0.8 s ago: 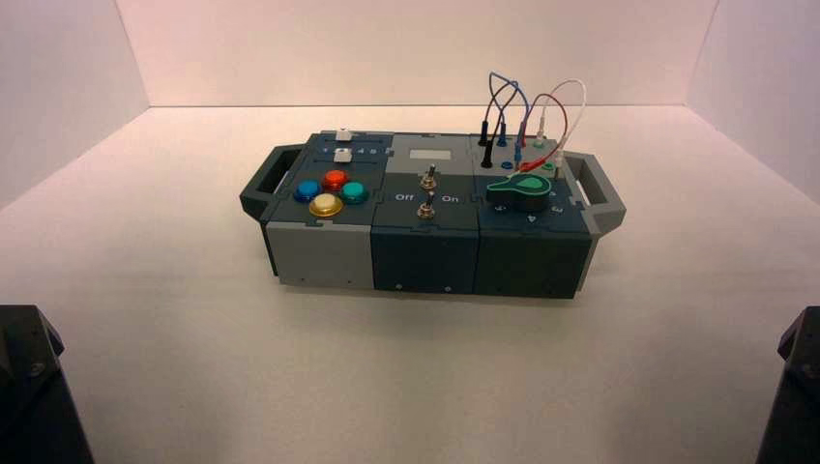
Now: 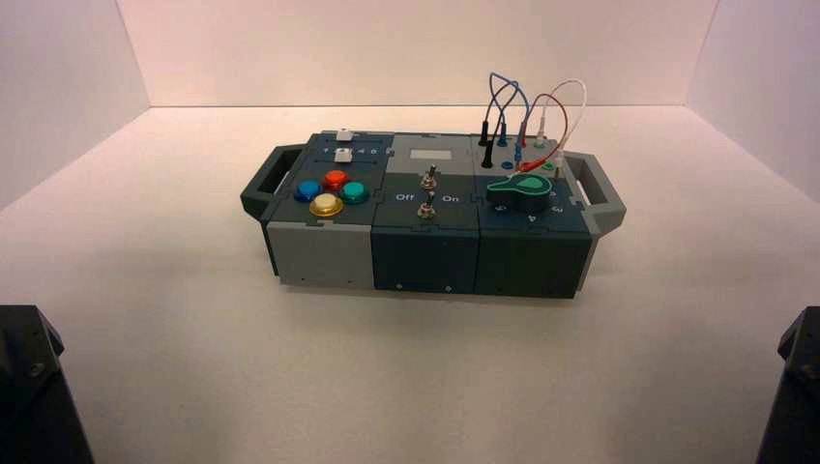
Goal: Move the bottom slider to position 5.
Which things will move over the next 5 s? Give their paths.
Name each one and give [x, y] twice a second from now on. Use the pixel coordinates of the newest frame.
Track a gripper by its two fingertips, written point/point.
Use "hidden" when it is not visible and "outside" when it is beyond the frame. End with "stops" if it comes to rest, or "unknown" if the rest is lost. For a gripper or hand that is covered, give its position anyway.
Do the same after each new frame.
white slider knob: [342, 155] [342, 155] [342, 155] [342, 155] [342, 155] [342, 155] [342, 155] [343, 155] [349, 155] [360, 155] [369, 156]
robot's left gripper: outside outside [218, 69]/[218, 69] [239, 91]/[239, 91] [274, 109]/[274, 109] [309, 122]/[309, 122] [324, 150]/[324, 150] [333, 150]/[333, 150] [345, 152]/[345, 152] [353, 155]/[353, 155] [363, 156]/[363, 156]
robot's right gripper: outside outside [579, 34]/[580, 34] [492, 68]/[493, 68] [489, 67]/[490, 67] [492, 50]/[492, 50] stops

